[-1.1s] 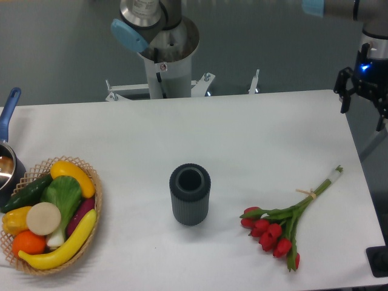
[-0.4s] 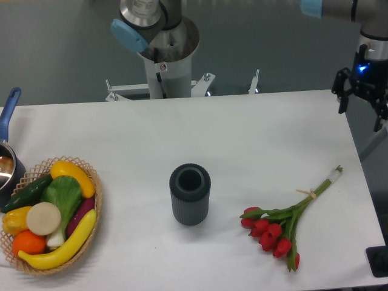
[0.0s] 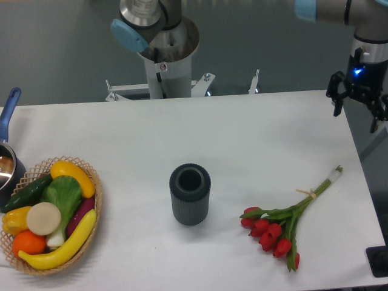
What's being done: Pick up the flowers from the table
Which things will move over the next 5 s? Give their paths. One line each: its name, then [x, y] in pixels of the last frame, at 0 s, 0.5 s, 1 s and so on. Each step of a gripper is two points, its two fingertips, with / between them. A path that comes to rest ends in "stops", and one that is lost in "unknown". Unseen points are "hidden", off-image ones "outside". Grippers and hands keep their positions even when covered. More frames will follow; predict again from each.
gripper: [373, 130]/[338, 115] [350, 150]/[314, 137] [329, 185]/[296, 169] [326, 200]/[294, 183] [322, 203]/[290, 186] [312, 210]/[282, 192] [309, 213]/[280, 194] [310, 216]/[282, 197] [304, 219]/[277, 200] [295, 219]/[278, 206] [292, 216]/[282, 209]

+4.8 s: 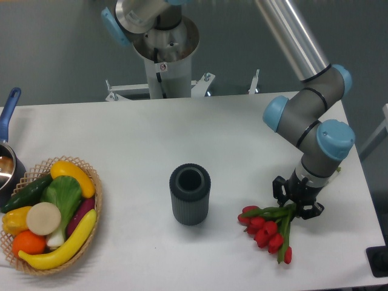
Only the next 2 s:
red tulip bouquet: [282, 219] [285, 218] [291, 214] [302, 201] [319, 182]
gripper: [293, 218]/[281, 209] [294, 213]/[286, 208] [303, 208]/[294, 203] [306, 198]/[294, 193] [318, 186]/[305, 180]

